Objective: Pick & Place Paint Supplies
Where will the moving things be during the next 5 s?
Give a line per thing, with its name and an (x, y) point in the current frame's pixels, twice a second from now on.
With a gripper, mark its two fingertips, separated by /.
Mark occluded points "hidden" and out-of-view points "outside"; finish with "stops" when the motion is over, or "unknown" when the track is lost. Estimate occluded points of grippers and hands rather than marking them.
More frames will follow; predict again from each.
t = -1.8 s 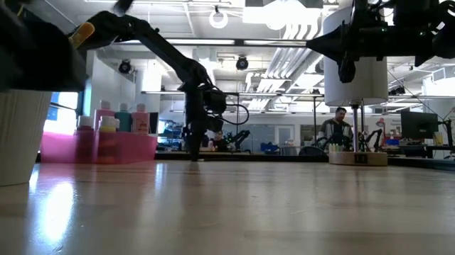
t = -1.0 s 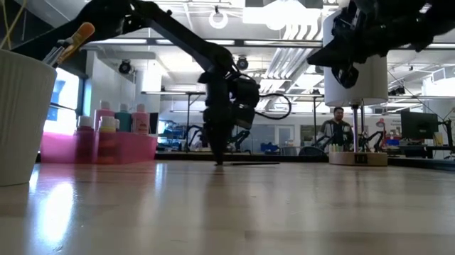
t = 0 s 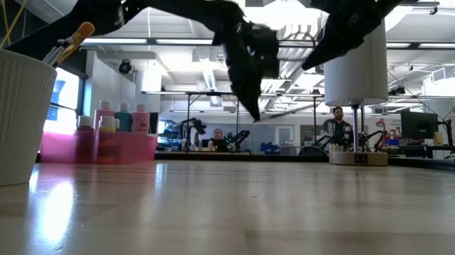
thin black paintbrush: (284, 113) (285, 106) (286, 101) (287, 98) (289, 96) (289, 95) (289, 94) (289, 94) (289, 94) (289, 94) (286, 81)
robot's left gripper: (256, 123)/(256, 123) (250, 109)/(250, 109) (255, 104)/(255, 104) (256, 103)/(256, 103) (257, 101)/(257, 101) (258, 100)/(258, 100) (259, 100)/(259, 100) (261, 102)/(261, 102) (256, 108)/(258, 105) (258, 91)/(260, 86) (241, 52)/(241, 46)
robot's right gripper: (303, 69)/(303, 69) (299, 65)/(299, 65) (300, 80)/(300, 80) (295, 83)/(288, 74) (299, 96)/(292, 88) (303, 105)/(297, 98) (300, 101)/(299, 101) (300, 101)/(300, 101) (300, 101)/(300, 101) (300, 101)/(300, 101) (299, 91)/(299, 91)

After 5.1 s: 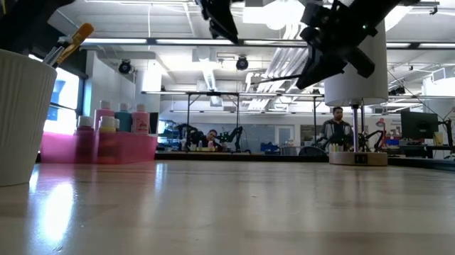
robot's left gripper: (237, 44)/(236, 37) (205, 37)/(205, 30) (149, 0)/outside outside outside outside outside outside outside outside outside
robot's right gripper: (298, 88)/(298, 87) (292, 71)/(292, 71) (258, 17)/(258, 17) outside outside outside outside outside outside outside outside

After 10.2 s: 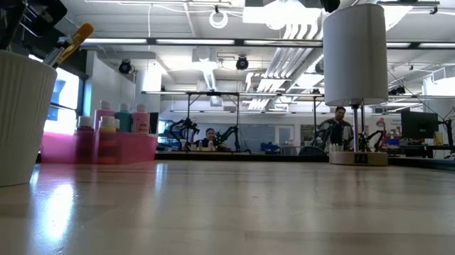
thin black paintbrush: (7, 39) (5, 59) (13, 89) (16, 97) stops
robot's left gripper: outside (53, 12)/(52, 11) (53, 18)/(37, 1) outside outside outside outside outside (86, 5)/(86, 5) (84, 3)/(84, 3) (94, 14)/(94, 14)
robot's right gripper: outside outside outside outside outside outside outside outside outside outside (376, 0)/(376, 0)

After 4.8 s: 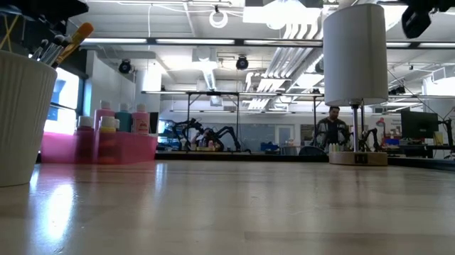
robot's left gripper: (88, 6)/(88, 6) (97, 33)/(97, 33) (97, 50)/(97, 50) (100, 54)/(100, 54) stops
robot's right gripper: outside (366, 25)/(366, 25) (365, 52)/(365, 52) stops

